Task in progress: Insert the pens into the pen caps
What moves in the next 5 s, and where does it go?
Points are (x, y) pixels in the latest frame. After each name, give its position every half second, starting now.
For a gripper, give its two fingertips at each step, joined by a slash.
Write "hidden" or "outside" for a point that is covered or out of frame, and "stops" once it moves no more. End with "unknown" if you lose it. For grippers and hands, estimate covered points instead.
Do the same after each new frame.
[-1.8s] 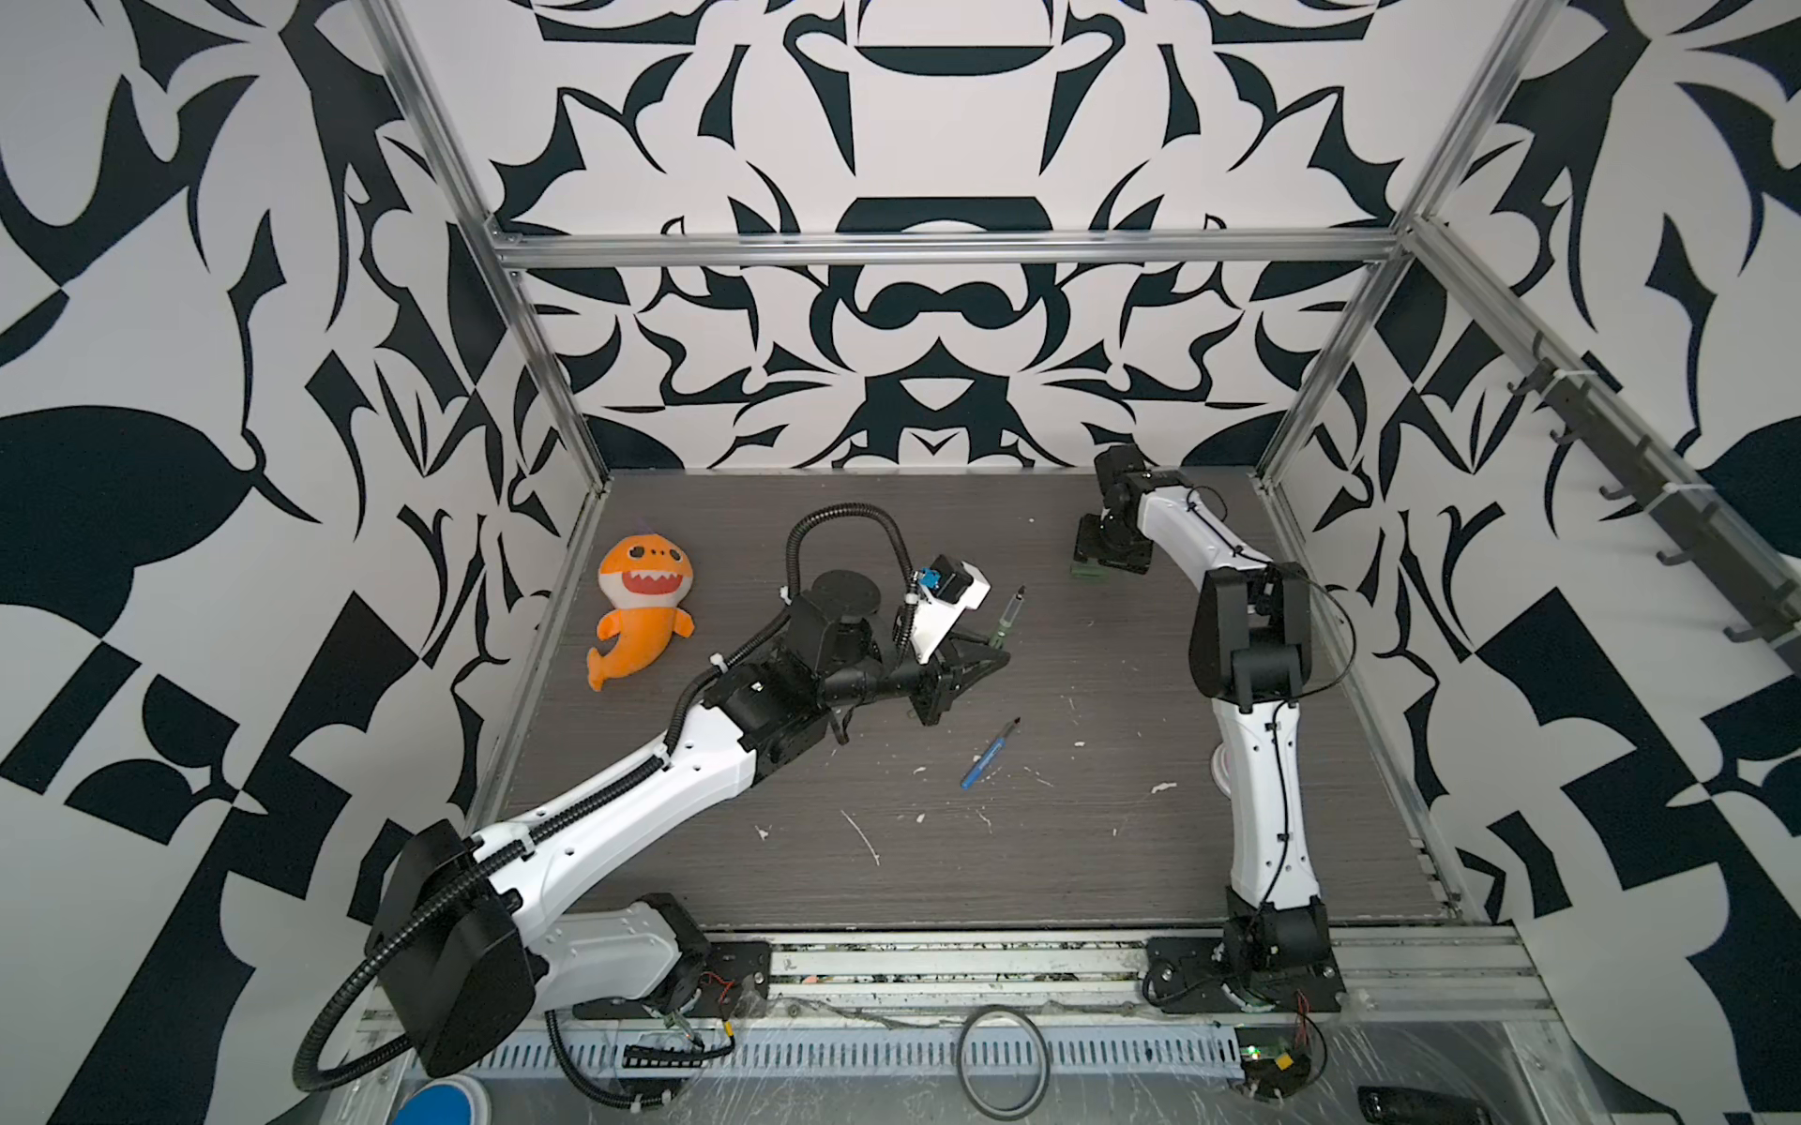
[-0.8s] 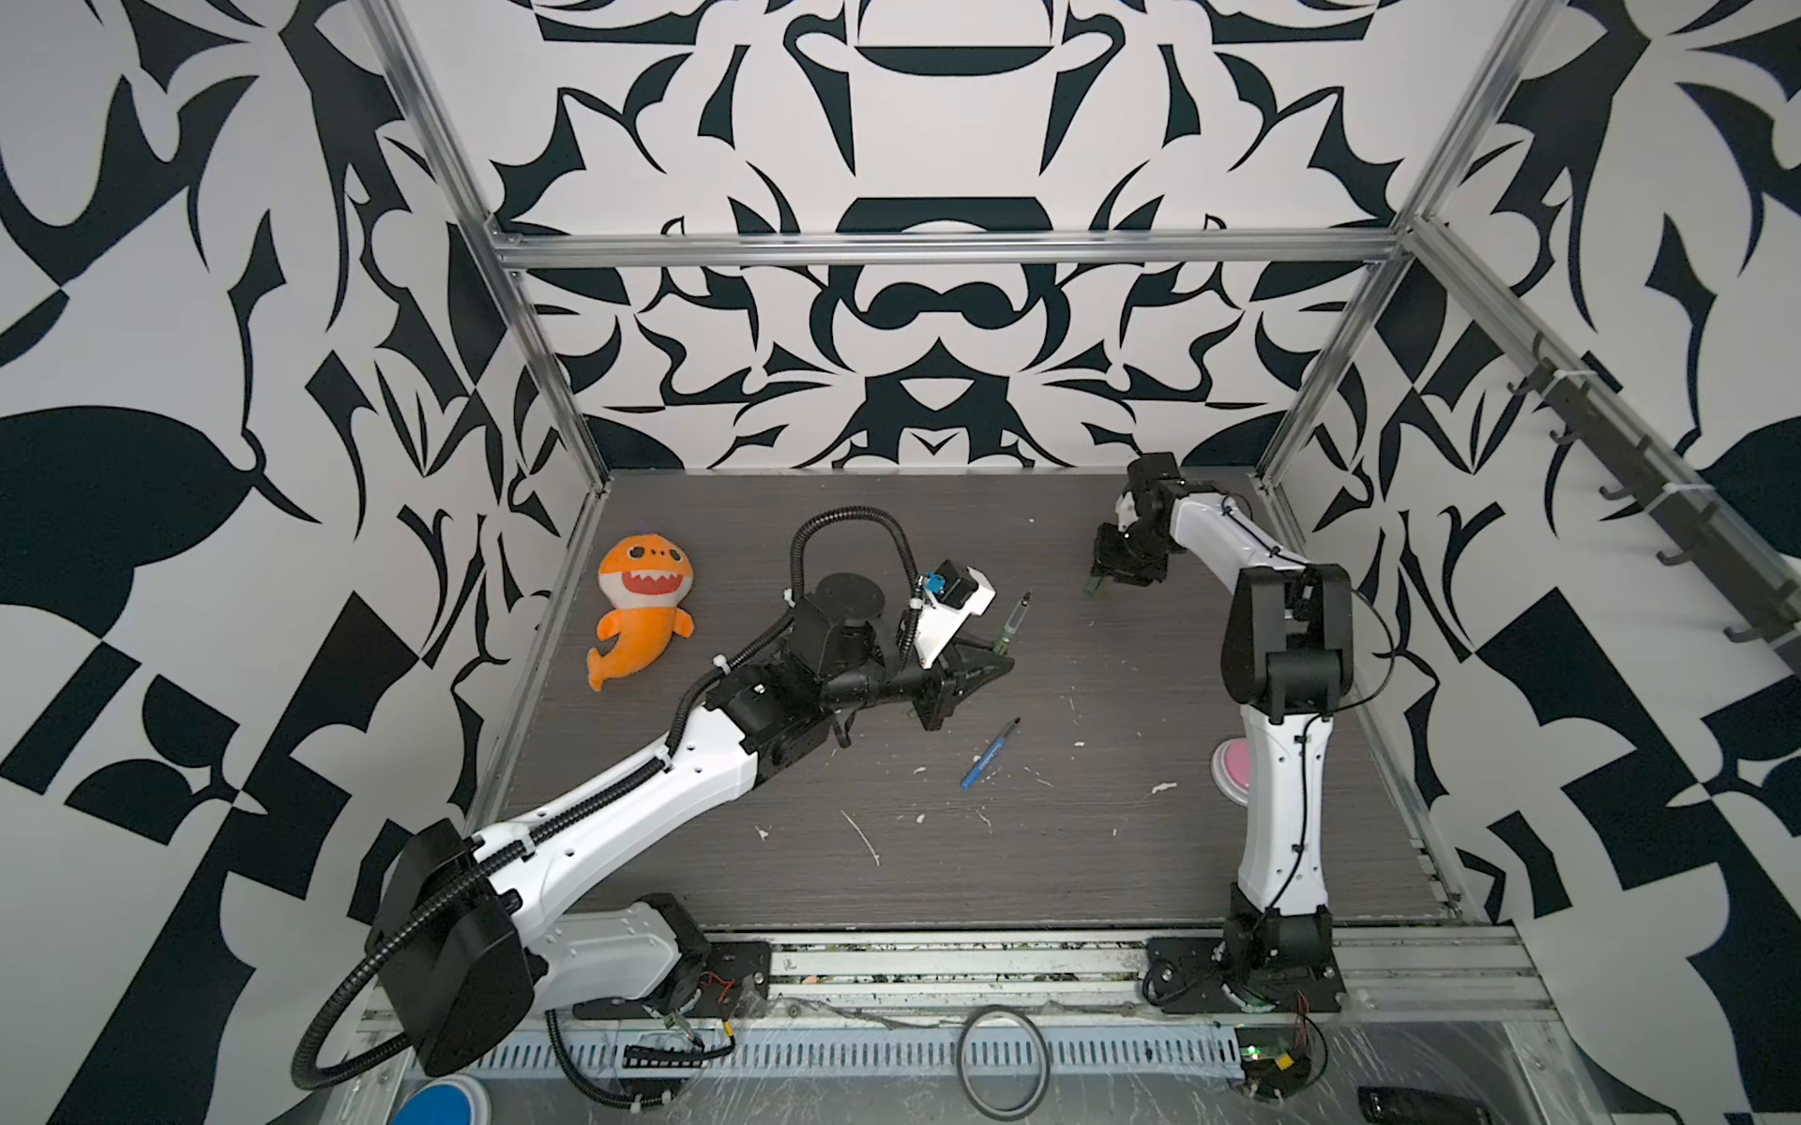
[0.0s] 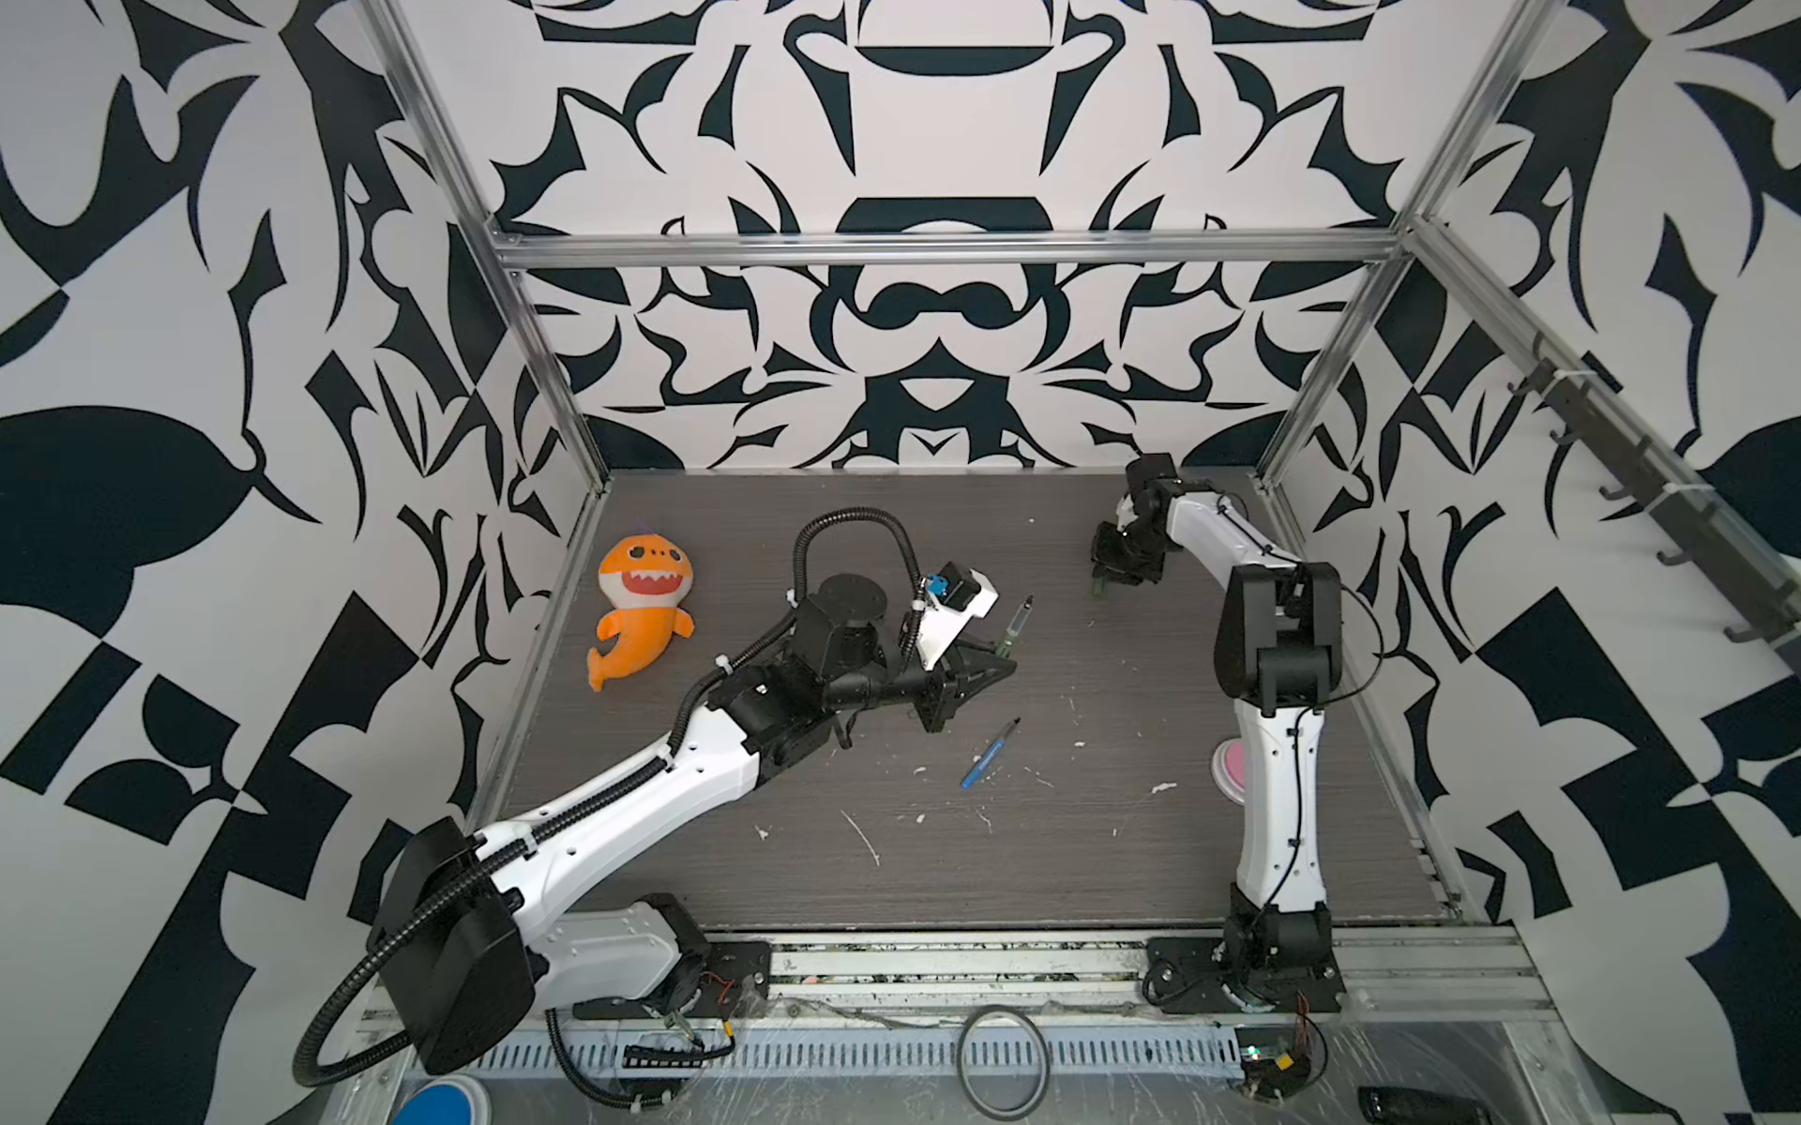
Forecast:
green pen cap: (1098, 585) (1092, 599) (1081, 642) (1073, 677) (1074, 676) (1072, 677) (1073, 669) (1078, 625) (1073, 550) (1041, 544) (1029, 553)
robot's right gripper: (1093, 572)/(1105, 576) (1088, 591)/(1099, 594) (1073, 650)/(1085, 651) (1068, 667)/(1082, 669) (1073, 664)/(1084, 667) (1071, 667)/(1082, 670) (1068, 666)/(1075, 667) (1067, 610)/(1073, 611) (1075, 538)/(1080, 536) (1038, 540)/(1042, 537) (1024, 546)/(1028, 543)

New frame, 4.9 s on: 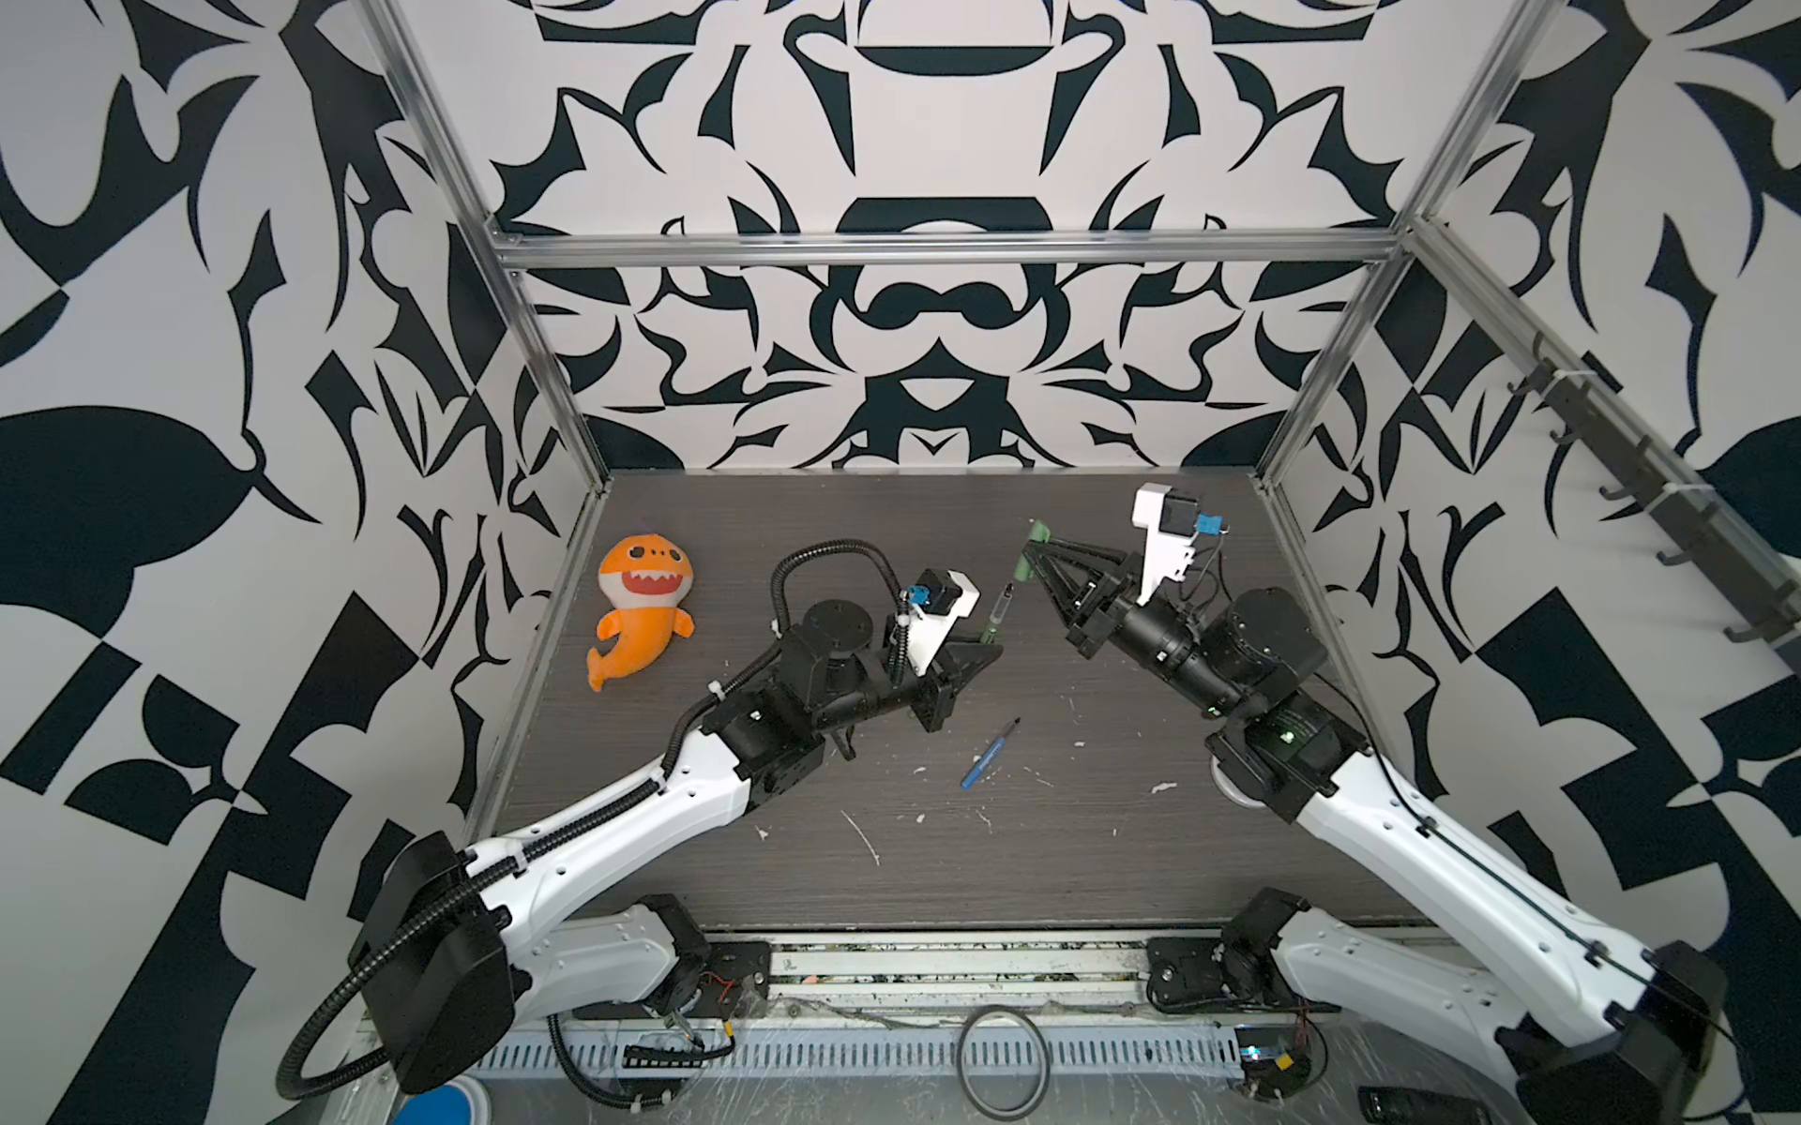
green pen cap: (1030, 551) (1024, 560) (1019, 568) (1013, 577) (999, 593) (993, 591) (993, 588) (996, 591) (995, 591) (992, 595) (981, 606)
robot's right gripper: (1028, 544)/(1032, 542) (1018, 551)/(1022, 548) (1014, 561)/(1018, 558) (1011, 570)/(1014, 567) (998, 589)/(1001, 586) (975, 630)/(986, 620) (1028, 606)/(1051, 593) (1049, 599)/(1077, 587) (1021, 559)/(1043, 543) (981, 565)/(991, 557) (969, 577)/(973, 572)

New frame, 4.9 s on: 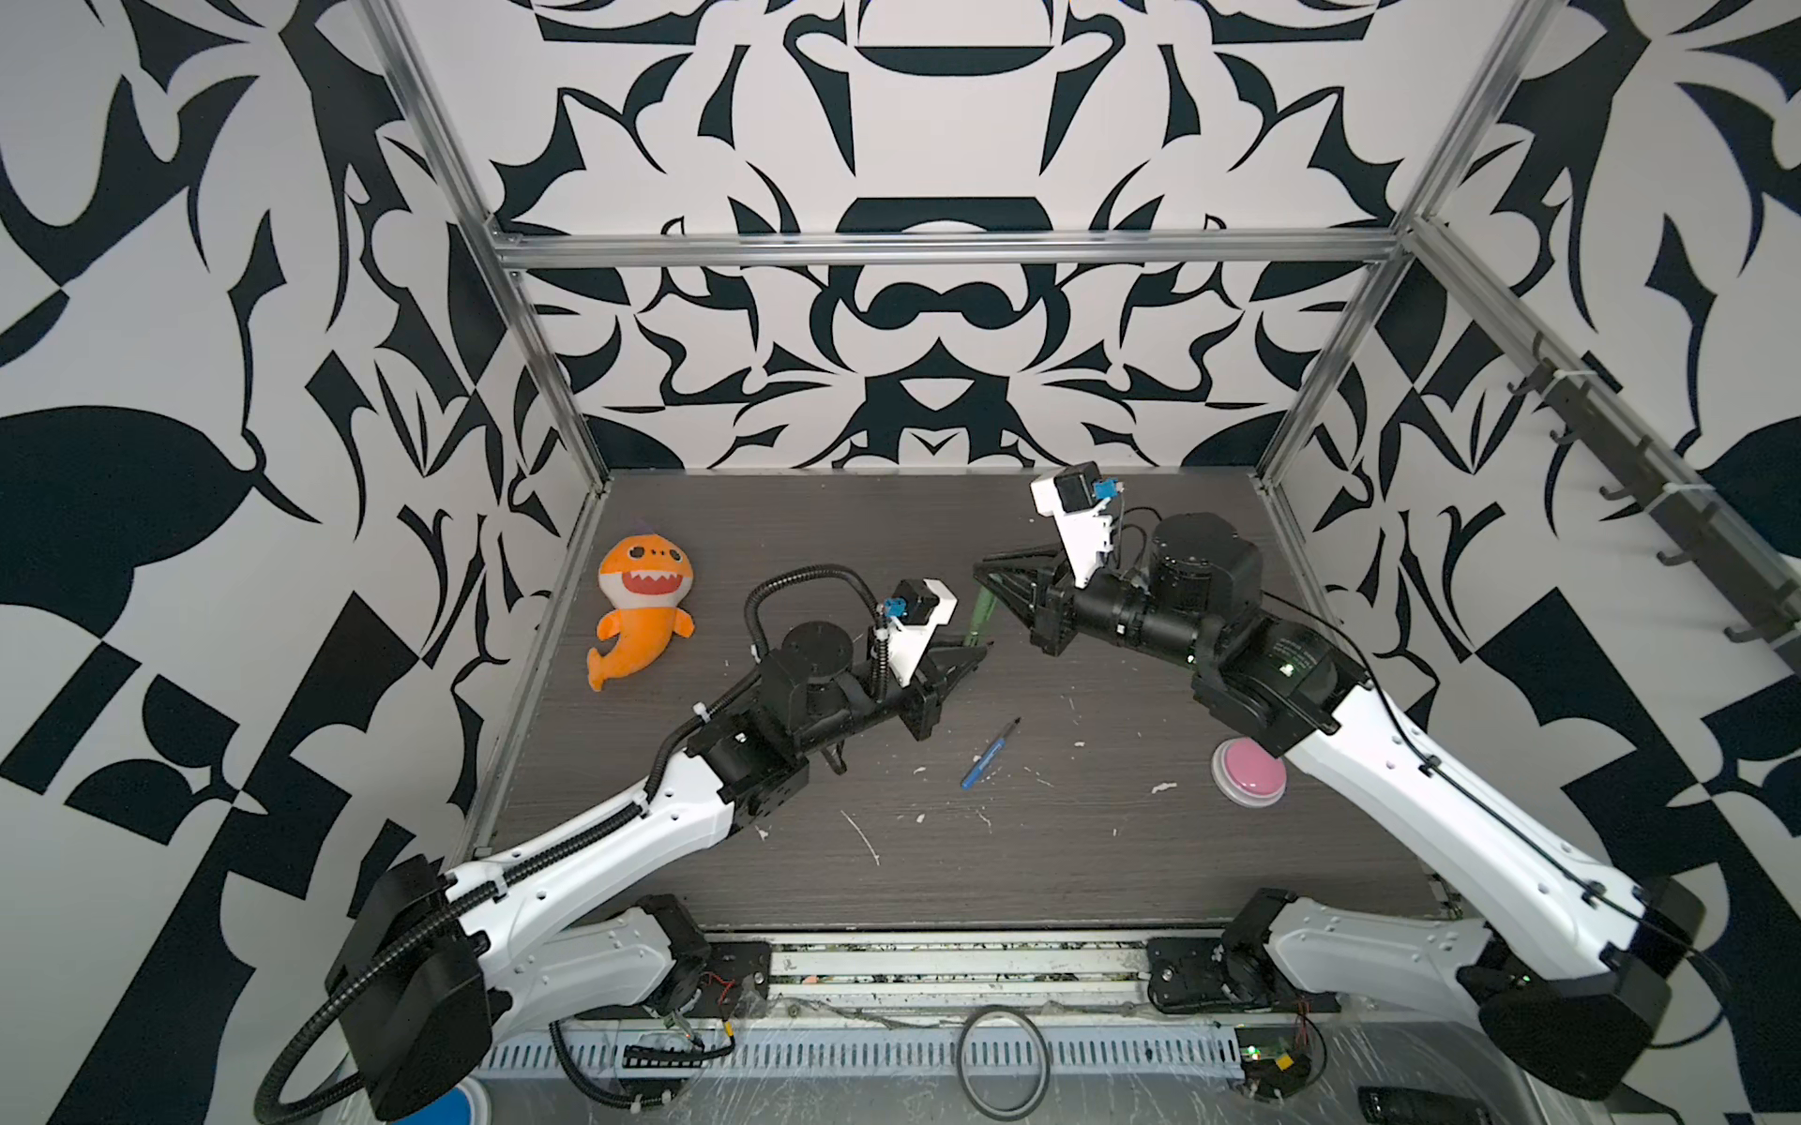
green pen: (979, 616) (960, 636) (945, 655) (935, 671) (935, 667) (944, 639) (943, 597) (948, 576) (928, 535) hidden hidden
green pen cap: (985, 602) (965, 622) (951, 642) (941, 659) (939, 654) (945, 623) (943, 577) (950, 559) (931, 520) hidden hidden
robot's left gripper: (977, 641)/(984, 649) (957, 652)/(964, 658) (941, 676)/(948, 682) (928, 688)/(935, 694) (928, 694)/(934, 700) (948, 657)/(954, 664) (953, 611)/(959, 618) (954, 602)/(961, 607) (919, 551)/(927, 554) (891, 617)/(899, 620) (886, 615)/(898, 617)
robot's right gripper: (975, 570)/(980, 566) (957, 589)/(961, 585) (942, 622)/(947, 618) (926, 644)/(930, 640) (927, 645)/(932, 641) (934, 595)/(940, 590) (966, 600)/(990, 585) (1040, 606)/(1064, 600) (1073, 647)/(1096, 647) (1095, 648)/(1116, 650) (1091, 650)/(1112, 652)

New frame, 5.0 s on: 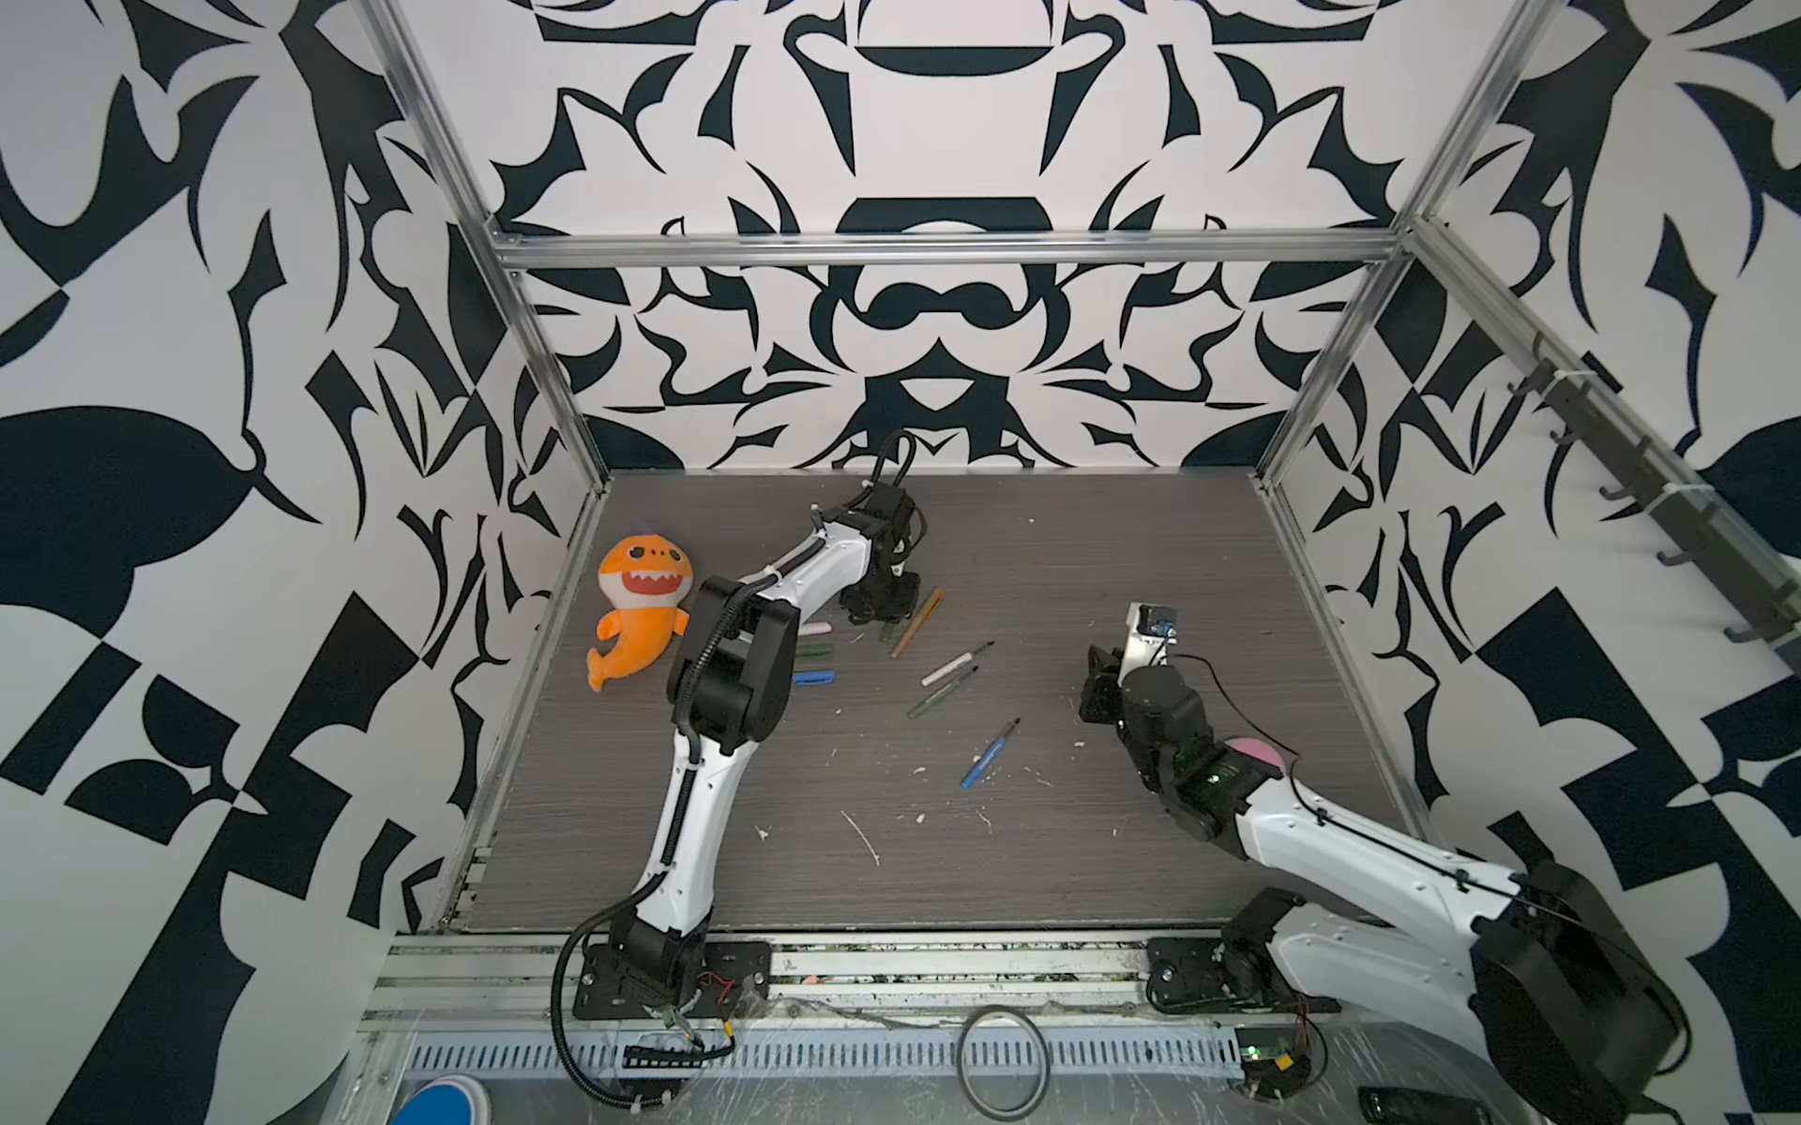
pink pen cap: (810, 627) (810, 627) (810, 627) (810, 627) hidden (814, 630) (806, 630) (811, 636) (826, 641) (891, 652) (956, 663)
robot's left gripper: (886, 615)/(898, 617) (882, 616)/(898, 619) (823, 565)/(851, 566) (794, 593)/(822, 590) (803, 643)/(827, 633) (799, 623)/(826, 612) (797, 613)/(816, 609) (809, 625)/(825, 626) (817, 628)/(829, 630) (846, 611)/(859, 614) (979, 631)/(993, 638)

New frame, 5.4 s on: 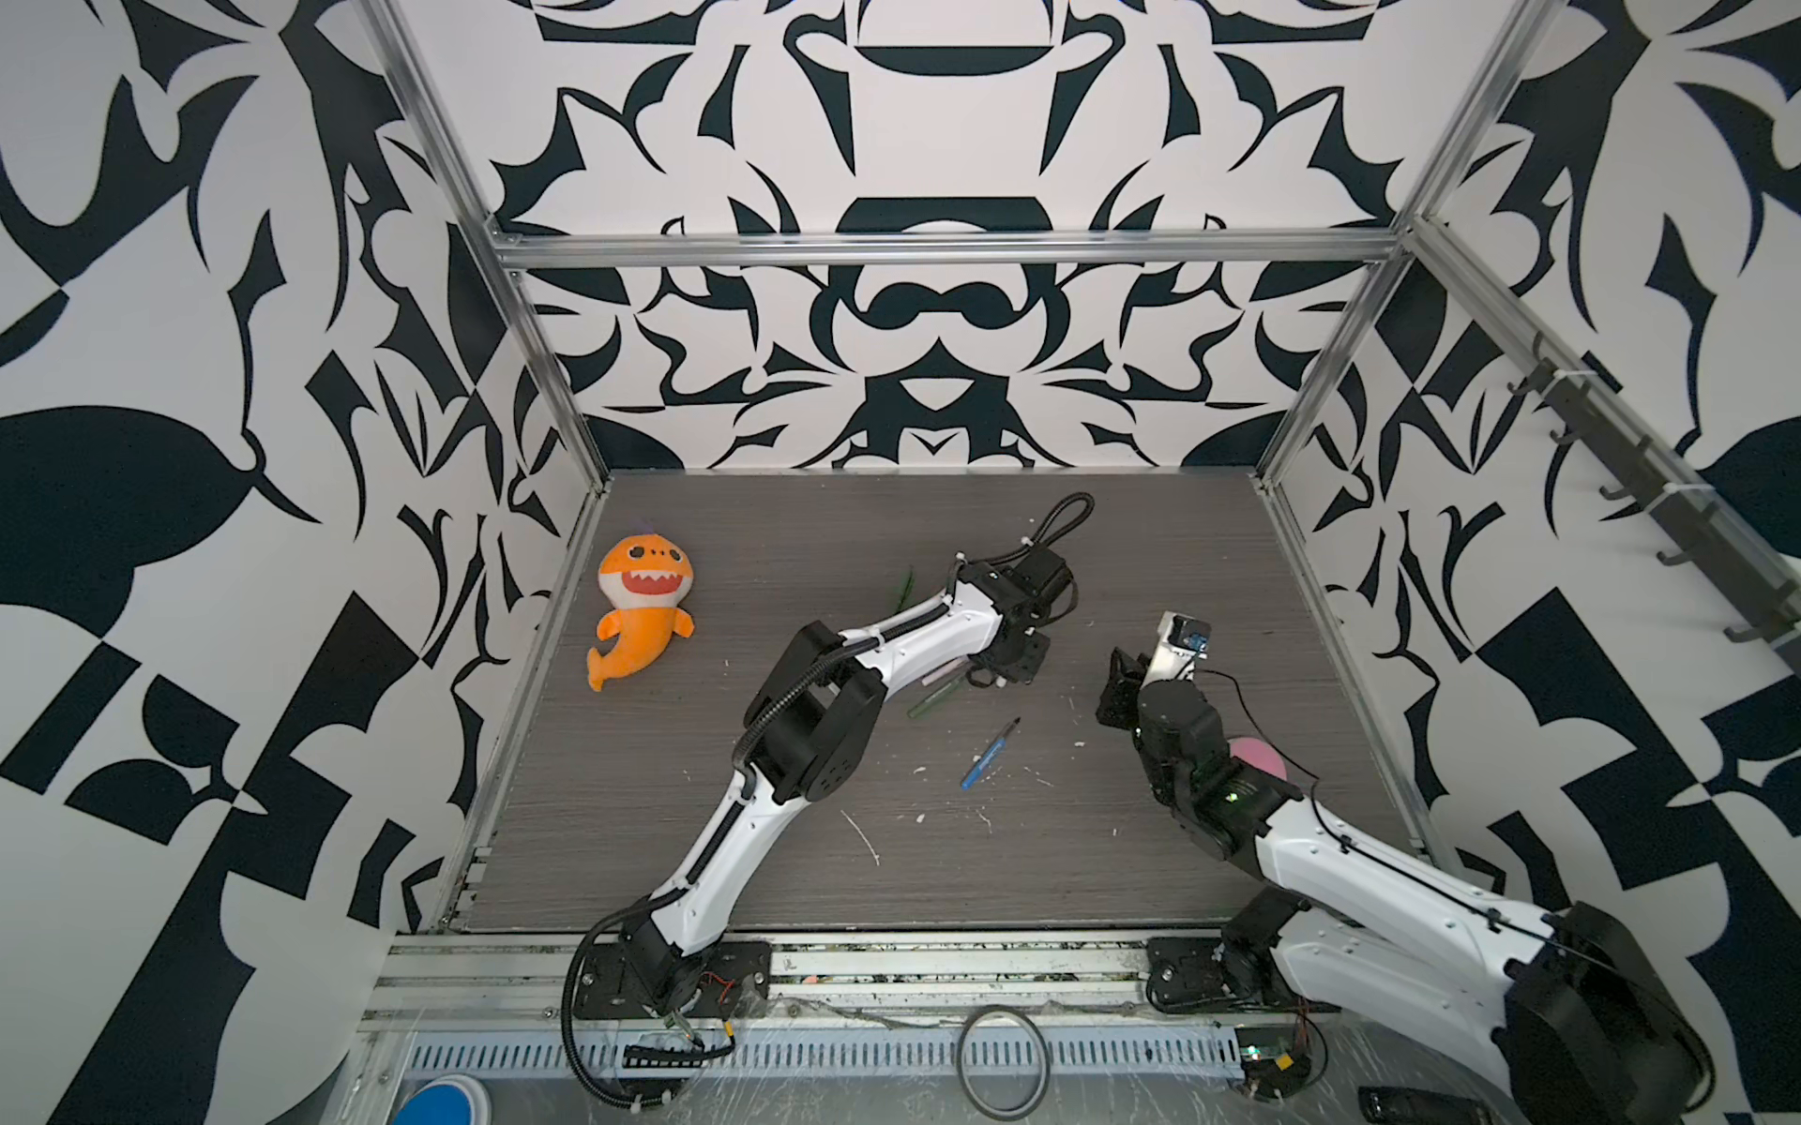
pink pen: (957, 664) (957, 664) (957, 664) (957, 664) (957, 664) (957, 658) (960, 638) (965, 577) (988, 577) stops
robot's left gripper: (1002, 658)/(1016, 665) (1004, 650)/(1023, 662) (931, 610)/(950, 623) (932, 649)/(948, 664) (929, 660)/(943, 673) (930, 669)/(938, 676) (937, 665)/(942, 669) (950, 609)/(956, 614) (977, 617)/(983, 621) (984, 623)/(990, 628) (983, 621)/(1002, 638)
robot's right gripper: (1115, 652)/(1137, 657) (1114, 651)/(1136, 657) (1109, 656)/(1125, 660) (1104, 658)/(1122, 661) (1103, 660)/(1120, 663) (1103, 660)/(1120, 663) (1102, 660)/(1119, 663) (1083, 637)/(1095, 640) (1024, 580)/(1043, 576) (995, 572)/(1012, 568) (991, 569)/(995, 568)

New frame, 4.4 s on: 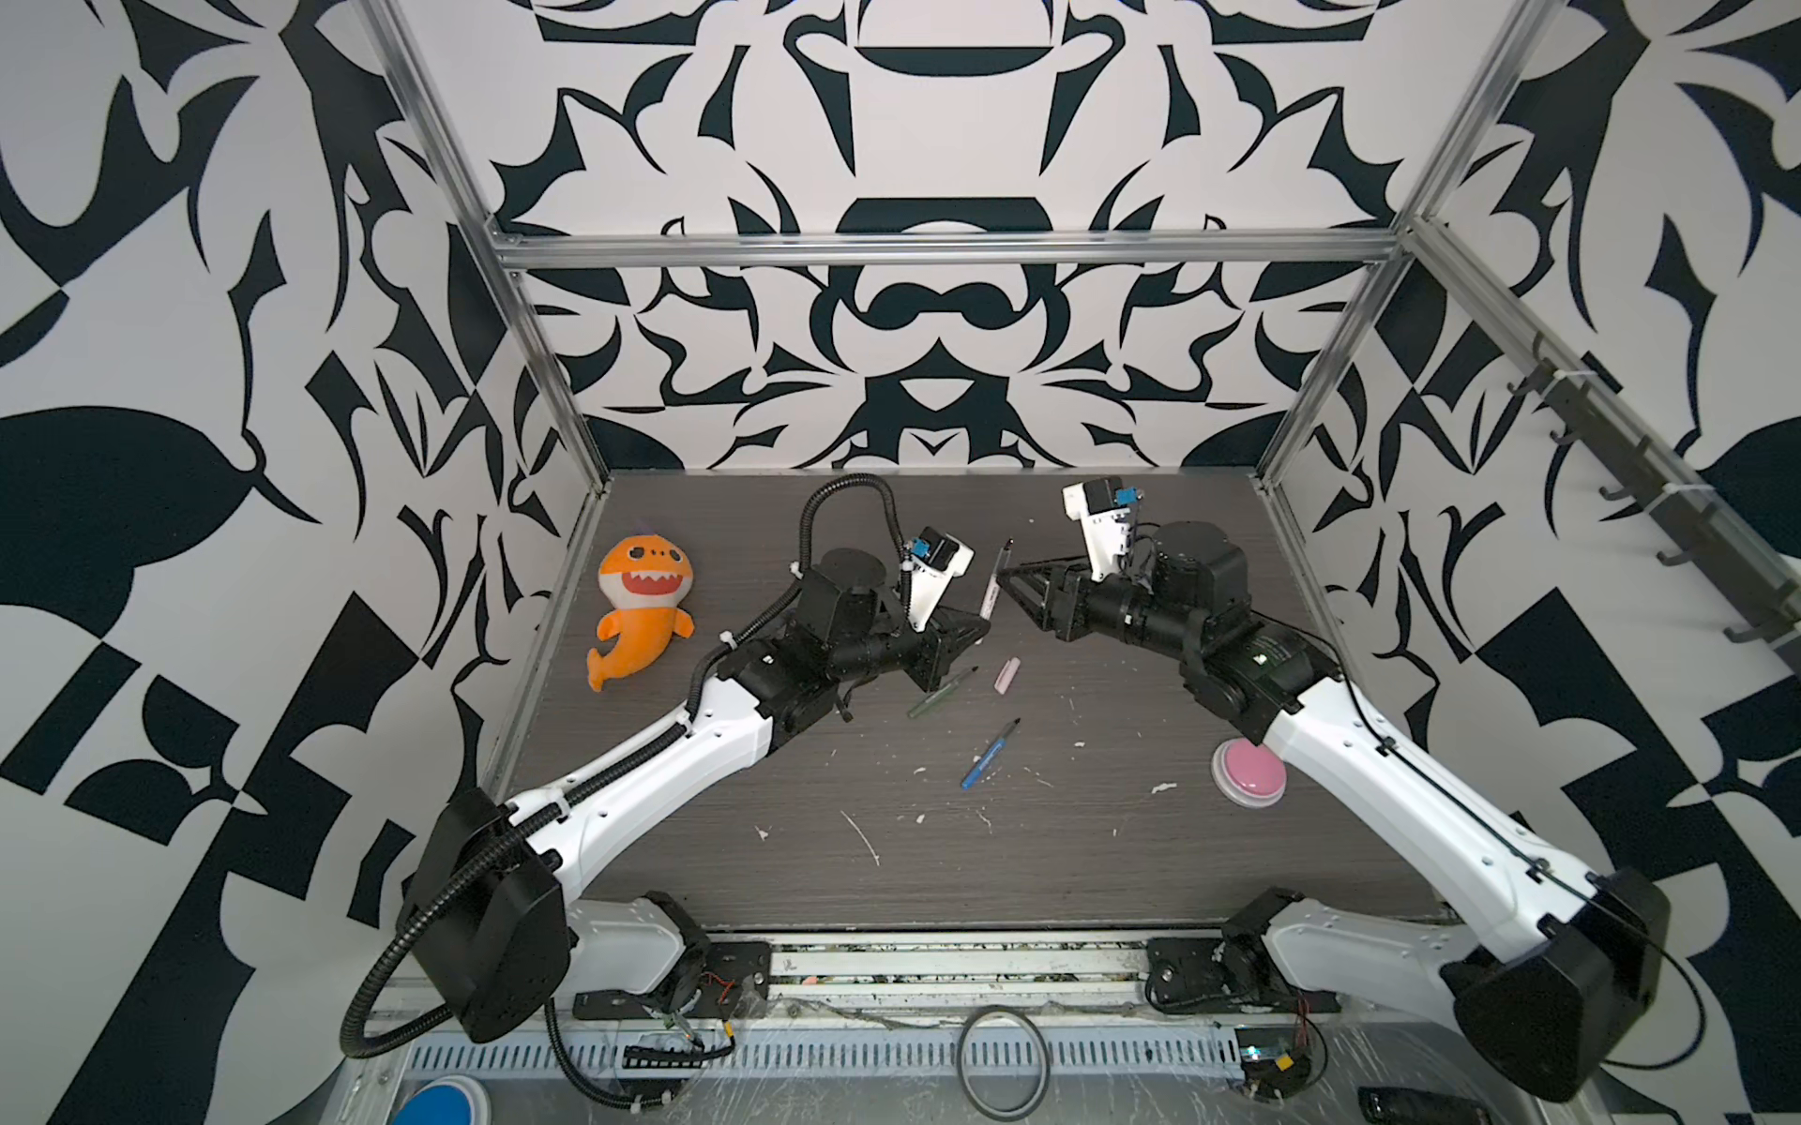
pink pen: (993, 582) (993, 588) (989, 592) (978, 587) (954, 577) stops
robot's left gripper: (983, 623)/(989, 627) (982, 622)/(997, 635) (988, 623)/(997, 630) (990, 621)/(997, 626) (958, 604)/(965, 609) stops
robot's right gripper: (999, 575)/(1018, 570) (992, 569)/(996, 568) (984, 581)/(987, 581) (984, 583)/(992, 582) (1044, 583)/(1068, 579) (1007, 671)/(1054, 665) (994, 680)/(1037, 673) (1007, 681)/(1045, 675) (1027, 683)/(1064, 678) stops

